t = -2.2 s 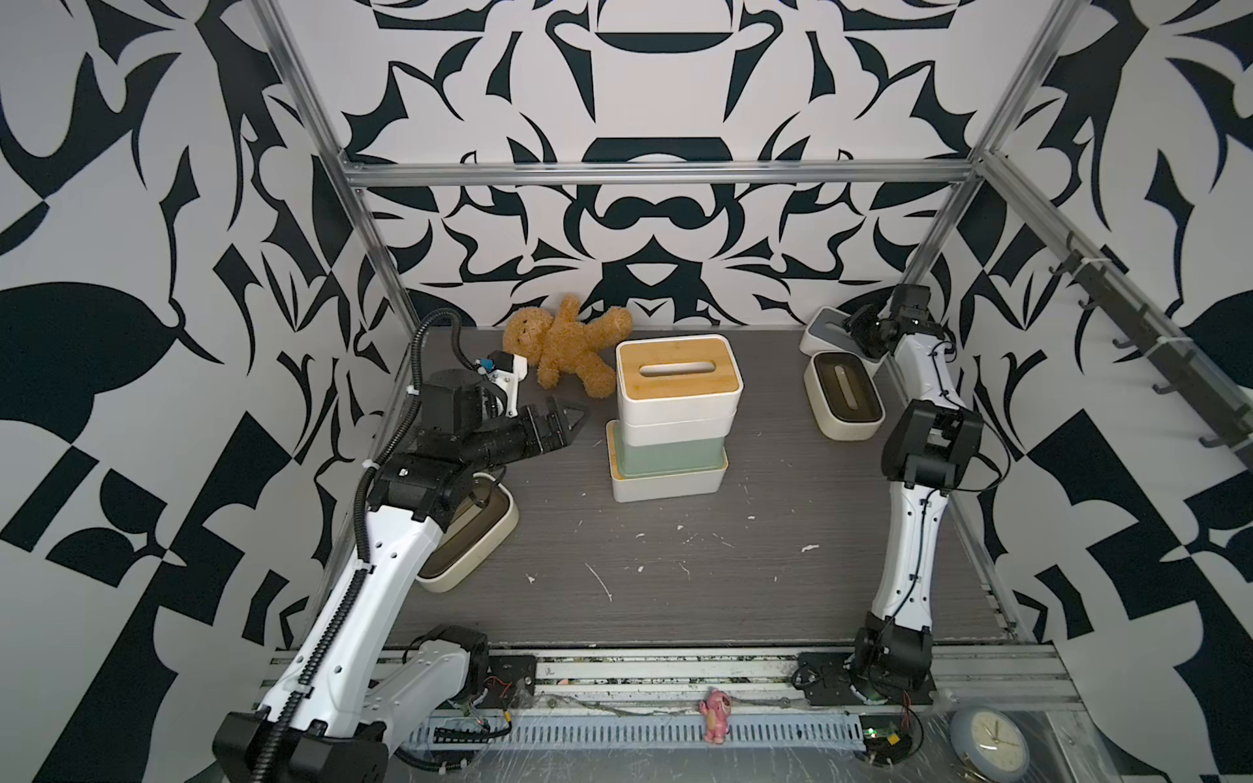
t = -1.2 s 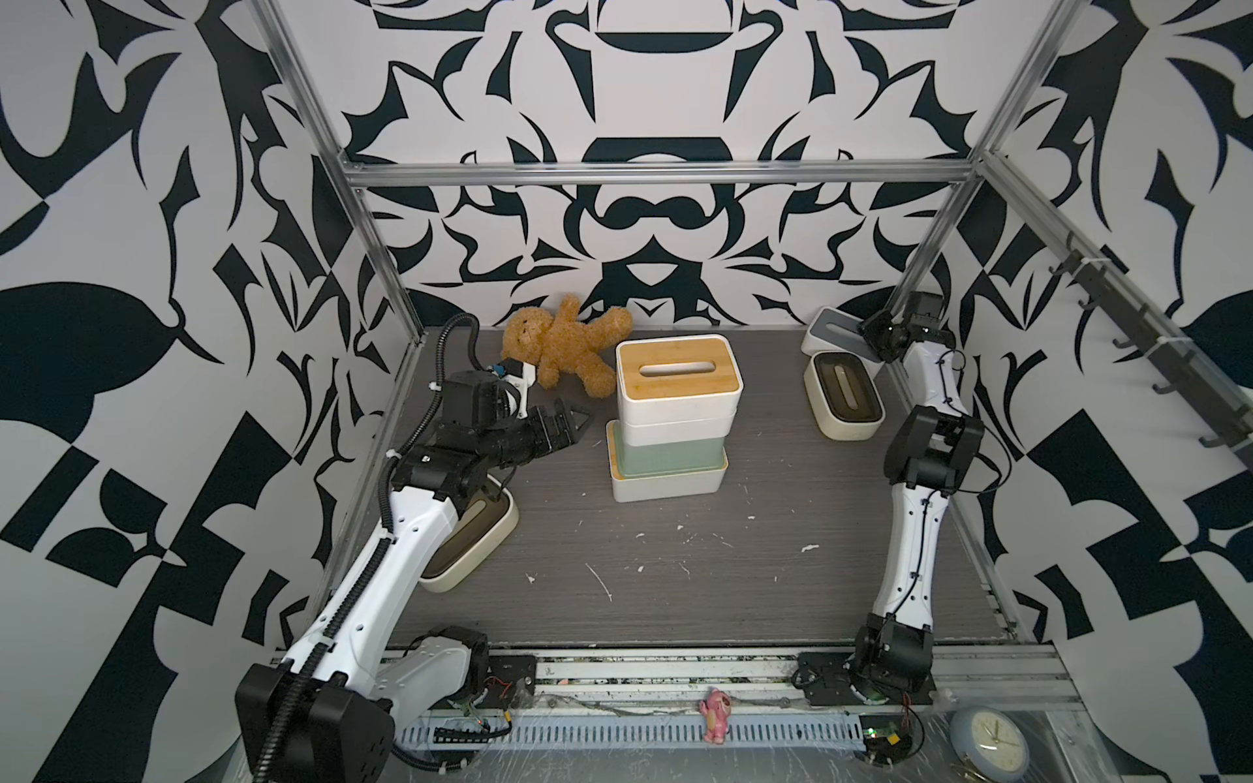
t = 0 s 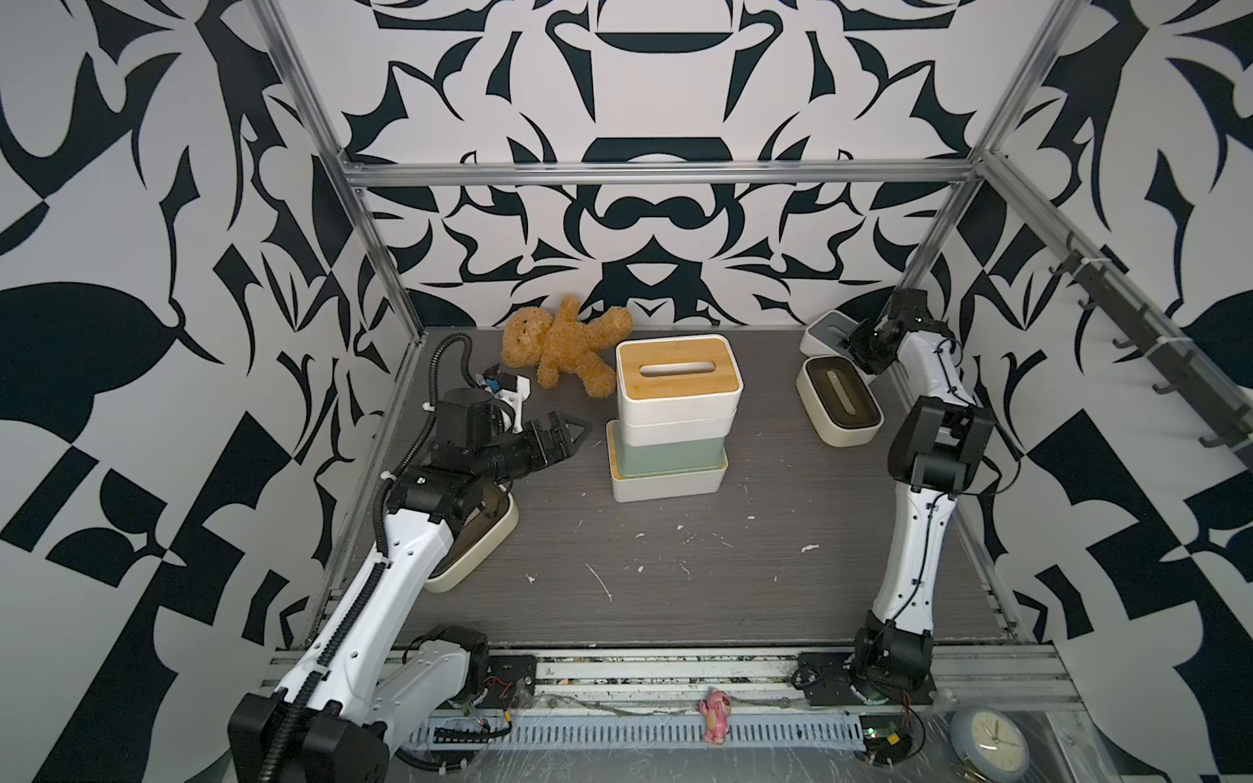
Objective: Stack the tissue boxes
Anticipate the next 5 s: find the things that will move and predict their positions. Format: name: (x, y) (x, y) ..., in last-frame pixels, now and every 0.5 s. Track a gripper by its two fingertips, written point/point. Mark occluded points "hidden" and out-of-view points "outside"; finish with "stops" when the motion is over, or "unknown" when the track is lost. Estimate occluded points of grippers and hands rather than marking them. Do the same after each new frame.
white tissue box with grey lid: (838, 345) (844, 360) (844, 362) (840, 365) (835, 369) (830, 374) (837, 346) (844, 315) (822, 338) (791, 384) (769, 416)
cream oval tissue box with brown lid: (838, 401) (822, 410) (818, 413) (816, 417) (812, 422) stops
robot's left gripper: (554, 443)/(589, 426) (546, 444)/(582, 427) (542, 443)/(577, 426) (544, 444)/(579, 427) (544, 444)/(578, 426) (544, 444)/(578, 426) (541, 441)/(575, 423) (535, 421)/(571, 406) (555, 389)/(586, 374) (617, 383)/(655, 383) (667, 386)/(711, 389)
robot's right gripper: (838, 338)/(851, 354) (818, 359)/(833, 377) (823, 326)/(854, 342) (813, 356)/(844, 366) (806, 363)/(828, 368) (797, 372)/(817, 376) (804, 353)/(824, 357) (819, 307)/(841, 311) (778, 363)/(800, 357) (781, 427)/(799, 408) (764, 469)/(777, 441)

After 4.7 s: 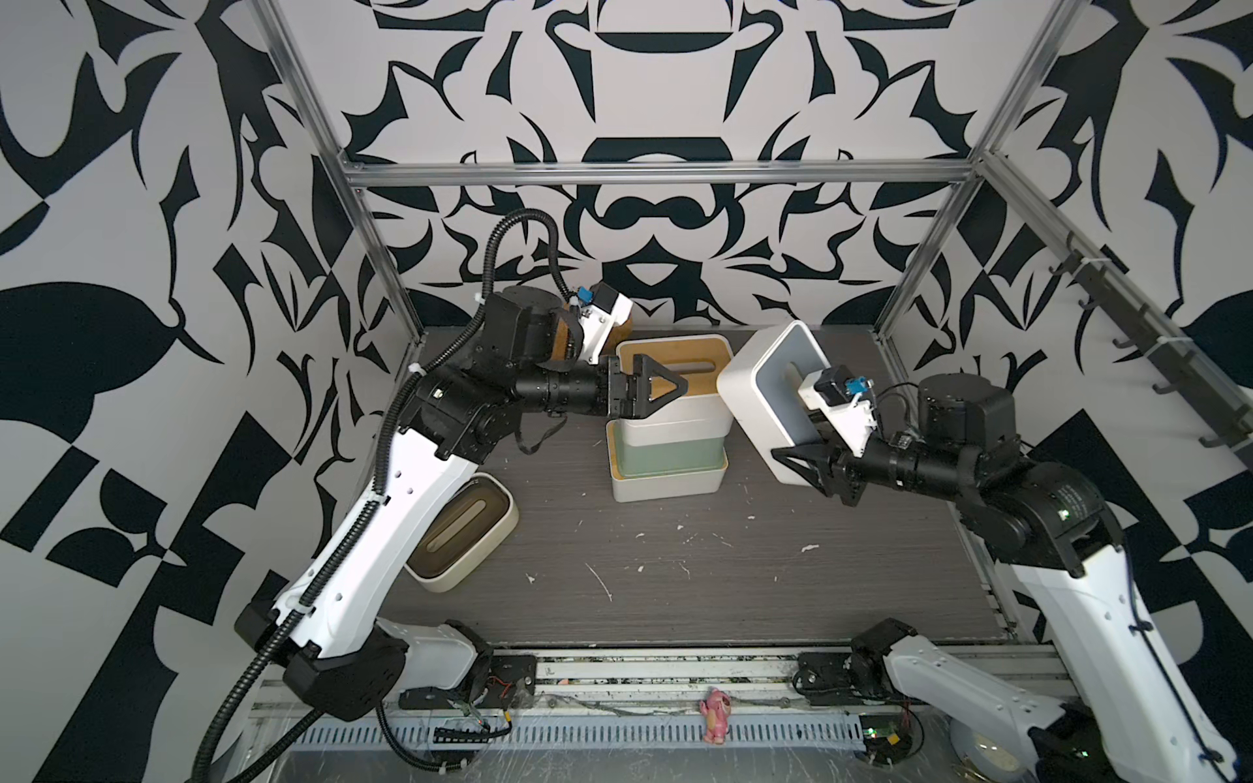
white tissue box with grey lid: (779, 401) (760, 429) (758, 435) (758, 435) (758, 435) (755, 431) (749, 419) (713, 370) (673, 323) stops
robot's left gripper: (644, 387)/(686, 388) (687, 389)/(732, 394) (703, 406)/(747, 409) (707, 412)/(745, 411) (712, 420)/(743, 417) (712, 422)/(740, 418) (703, 407)/(729, 400) (670, 376)/(695, 362) (613, 331)/(628, 307) (624, 336)/(637, 309) (630, 347)/(643, 320)
robot's right gripper: (773, 449)/(788, 425) (757, 482)/(767, 452) (754, 489)/(763, 458) (754, 489)/(764, 458) (752, 488)/(762, 457) (751, 489)/(760, 459) (747, 459)/(764, 410) (772, 397)/(821, 335) (751, 312)/(805, 292) (802, 290)/(821, 314) (799, 306)/(809, 331)

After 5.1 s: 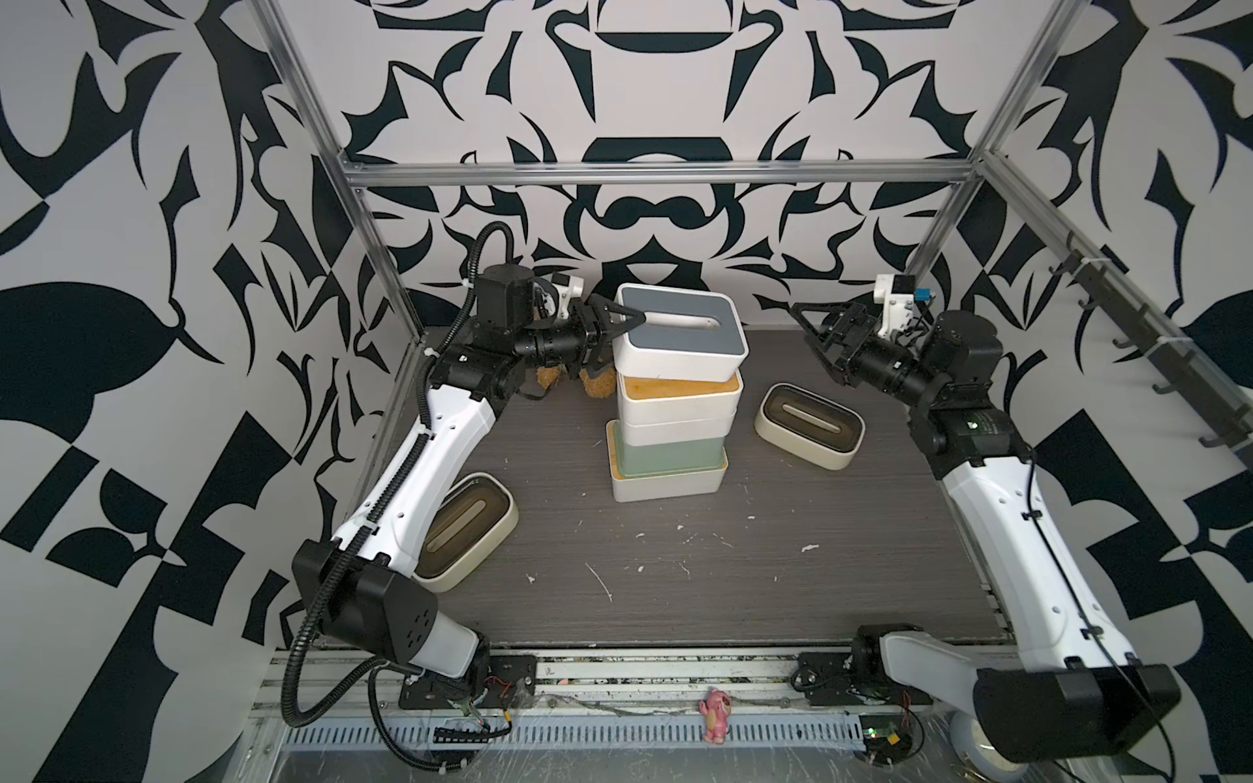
robot's left gripper: (631, 345)/(643, 318) (635, 352)/(647, 325) (639, 354)/(650, 326) (641, 350)/(651, 322) (641, 357)/(650, 329) (635, 370)/(651, 335) (628, 371)/(649, 333) (626, 368)/(651, 330) (623, 365)/(651, 328) (617, 364)/(648, 328) (612, 372)/(645, 336)
robot's right gripper: (797, 310)/(806, 335) (794, 314)/(801, 339) (791, 317)/(797, 342) (789, 319)/(794, 345) (784, 320)/(789, 346) (779, 321)/(784, 346) (778, 321)/(783, 346) stops

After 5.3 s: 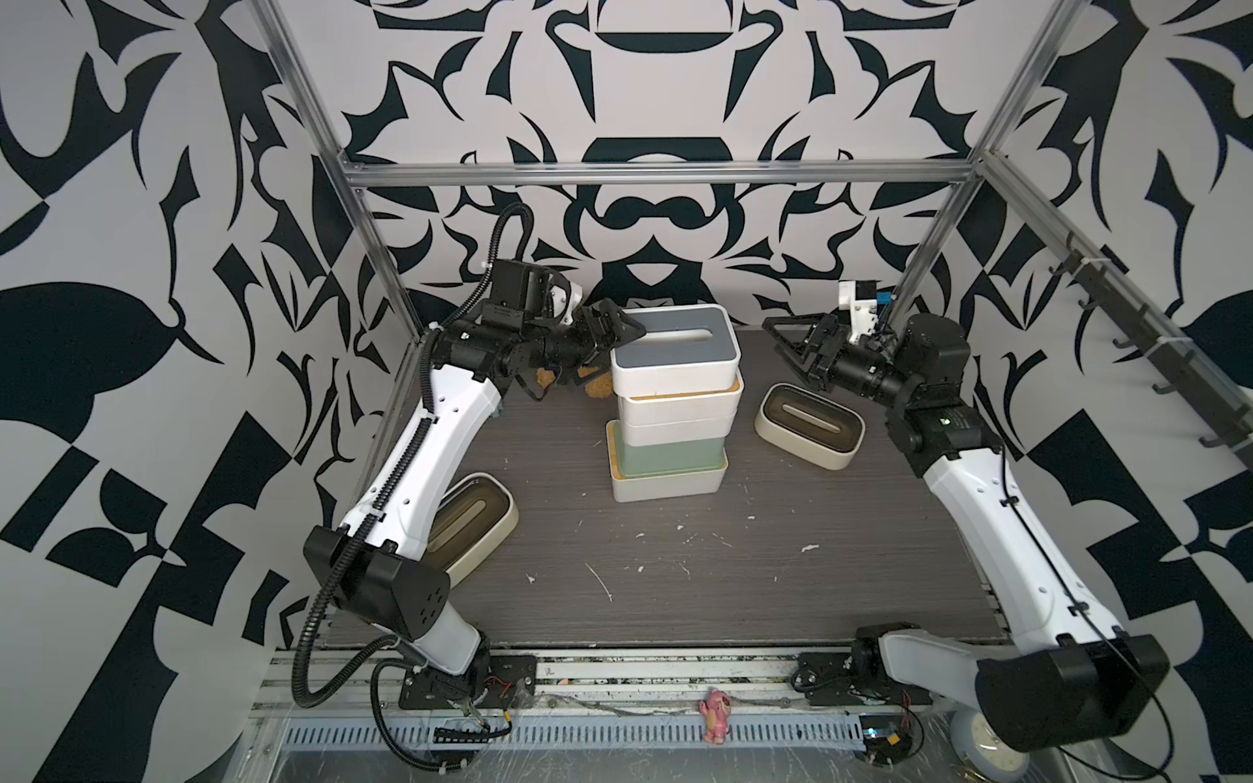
robot's left gripper: (607, 365)/(643, 331) (598, 361)/(639, 336) (616, 354)/(657, 333) (620, 355)/(663, 334) (621, 356)/(663, 336) (621, 361)/(663, 340) (620, 362)/(661, 340) (621, 375)/(661, 353) stops
robot's right gripper: (767, 326)/(775, 347) (739, 331)/(750, 346) (734, 334)/(746, 349) (730, 331)/(744, 347) (732, 334)/(746, 349) (732, 334)/(746, 349) (730, 336)/(745, 350) (729, 338)/(745, 352) (728, 338)/(745, 352) (728, 339)/(745, 353) (739, 338)/(758, 353)

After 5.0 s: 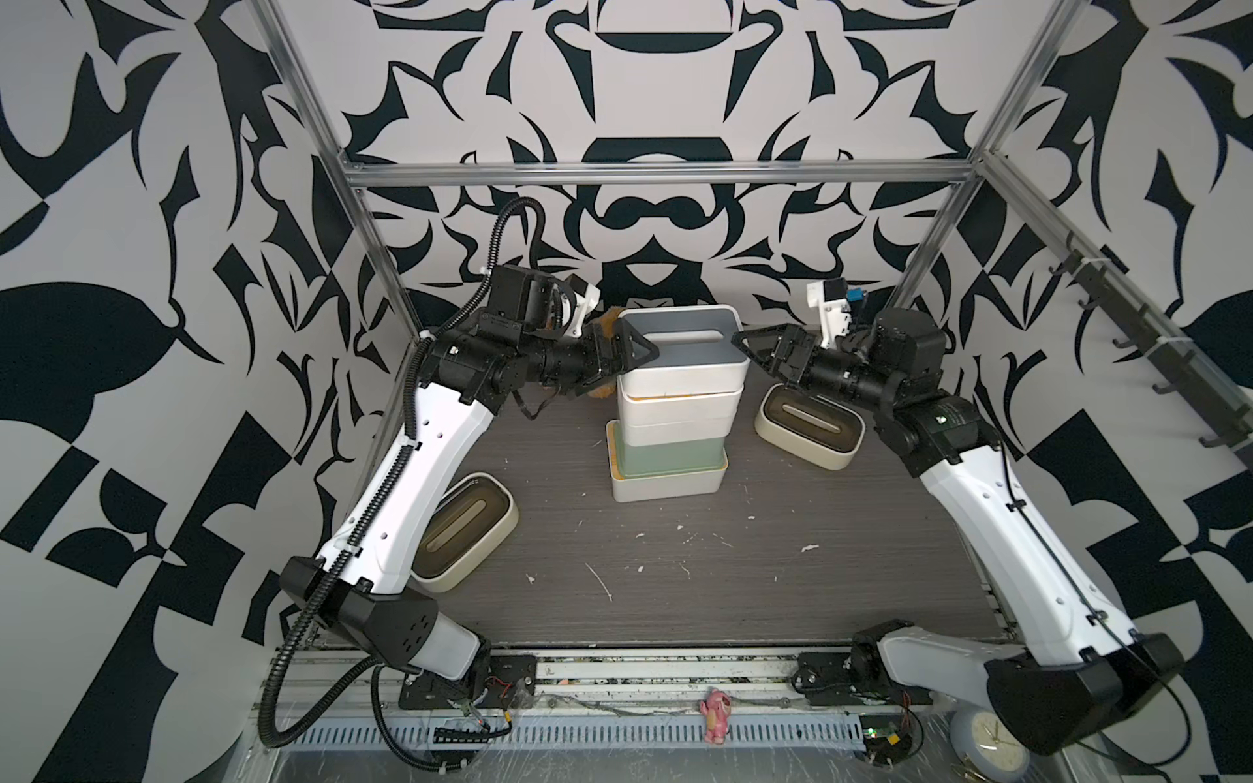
cream oval tissue box with brown lid: (809, 427) (809, 427) (809, 427) (809, 427) (809, 427) (808, 427) (805, 427) (803, 423) (824, 389) (845, 354) (861, 324)
robot's left gripper: (614, 374)/(656, 353) (559, 383)/(605, 369) (521, 434)/(570, 429) (531, 447)/(575, 440) (530, 447)/(574, 438) (531, 452)/(574, 441) (531, 452)/(574, 441) (531, 452)/(574, 440) (530, 441)/(573, 434) (540, 403)/(583, 408) (643, 344)/(685, 371)
robot's right gripper: (739, 338)/(758, 353) (786, 340)/(815, 367) (827, 403)/(862, 446) (817, 422)/(830, 466) (814, 420)/(819, 461) (813, 429)/(816, 464) (814, 431)/(815, 457) (817, 429)/(818, 452) (838, 406)/(839, 431) (861, 359)/(862, 387) (880, 326)/(877, 356)

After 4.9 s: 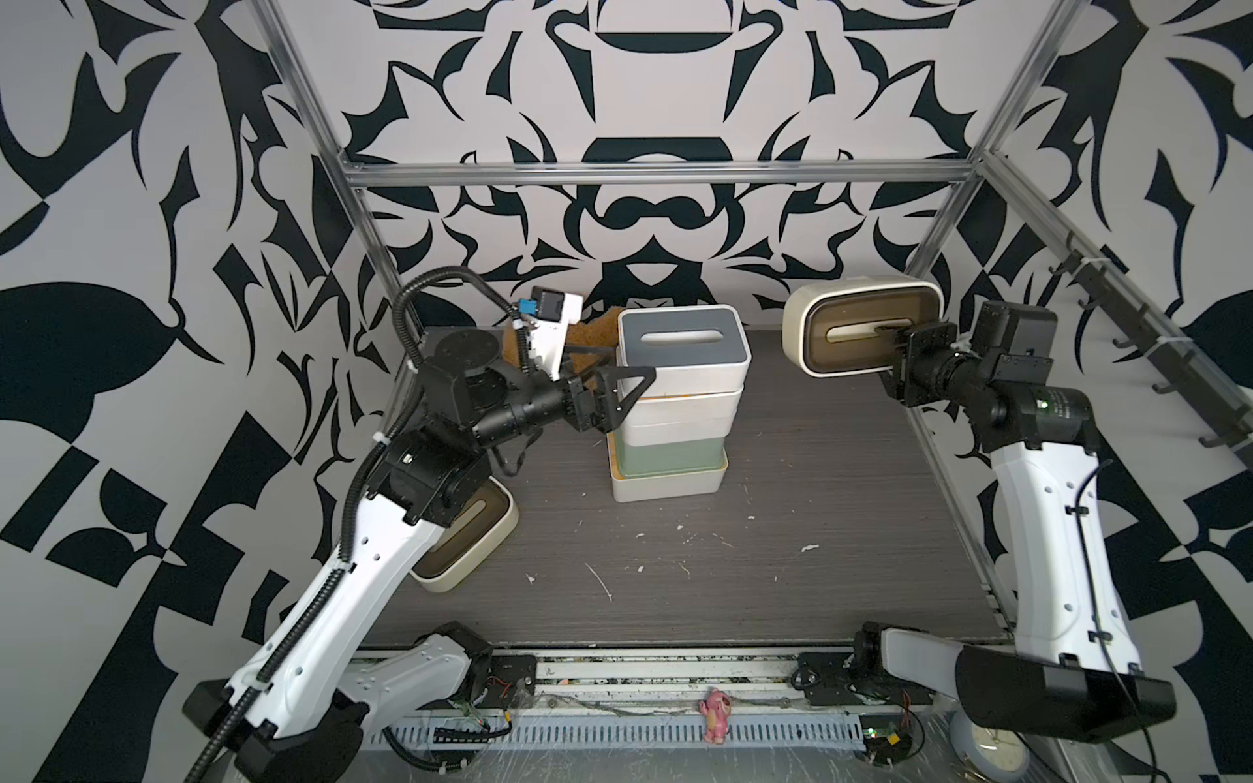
cream oval tissue box with brown lid: (861, 327) (856, 313) (848, 306) (845, 304) (839, 307) (830, 307) (820, 307) (802, 312) (769, 286) (718, 281) (667, 284)
robot's left gripper: (614, 353)/(655, 373) (712, 315)/(758, 346) (753, 308)/(801, 338) (766, 315)/(815, 344) (765, 308)/(811, 334) (766, 314)/(805, 335) (754, 315)/(794, 333) (741, 312)/(784, 327) (701, 292)/(748, 304) (579, 289)/(615, 281) (565, 310)/(575, 282)
robot's right gripper: (880, 328)/(877, 359) (874, 312)/(868, 343) (861, 306)/(855, 337) (862, 303)/(855, 334) (854, 306)/(848, 337) (849, 311)/(844, 342) (843, 294)/(835, 353) (859, 285)/(852, 341) (879, 266)/(878, 308) (878, 264)/(880, 287) (868, 255)/(860, 262)

